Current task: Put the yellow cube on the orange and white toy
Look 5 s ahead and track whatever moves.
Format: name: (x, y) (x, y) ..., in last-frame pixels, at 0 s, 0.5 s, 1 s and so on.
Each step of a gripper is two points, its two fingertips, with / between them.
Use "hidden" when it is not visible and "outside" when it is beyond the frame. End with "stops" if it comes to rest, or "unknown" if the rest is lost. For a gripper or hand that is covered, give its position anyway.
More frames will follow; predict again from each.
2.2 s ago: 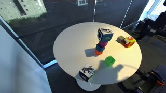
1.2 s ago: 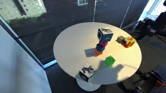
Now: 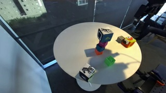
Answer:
gripper: (145, 23)/(135, 25) (136, 21)/(125, 23) (133, 22)/(123, 23) (133, 21)/(123, 23) (132, 24)/(122, 25) (128, 25)/(118, 27) (122, 26)/(113, 28) (117, 28)/(110, 30) (115, 30)/(108, 32) (114, 31)/(108, 34) (113, 32)/(107, 35)

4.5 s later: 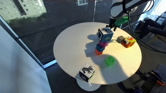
yellow cube: hidden hidden hidden hidden hidden (109, 30) (112, 29) (118, 29) (125, 30) (128, 33) (131, 35)
gripper: (114, 31)/(108, 34) (113, 32)/(107, 35) (112, 33)/(105, 36) (110, 34)/(105, 36) (109, 34)/(106, 35) (110, 30)/(106, 32) (114, 27)/(110, 29) (121, 27)/(116, 28) (127, 29)/(123, 30) (132, 31)/(127, 33) (134, 34)/(129, 35)

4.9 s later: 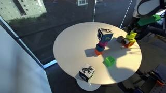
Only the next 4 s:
gripper: (134, 33)/(129, 35) (136, 34)/(131, 36) (137, 35)/(132, 36) (139, 33)/(130, 36) (140, 31)/(130, 34) (139, 27)/(130, 30) (139, 25)/(130, 28) (148, 25)/(139, 28) (156, 23)/(146, 26)

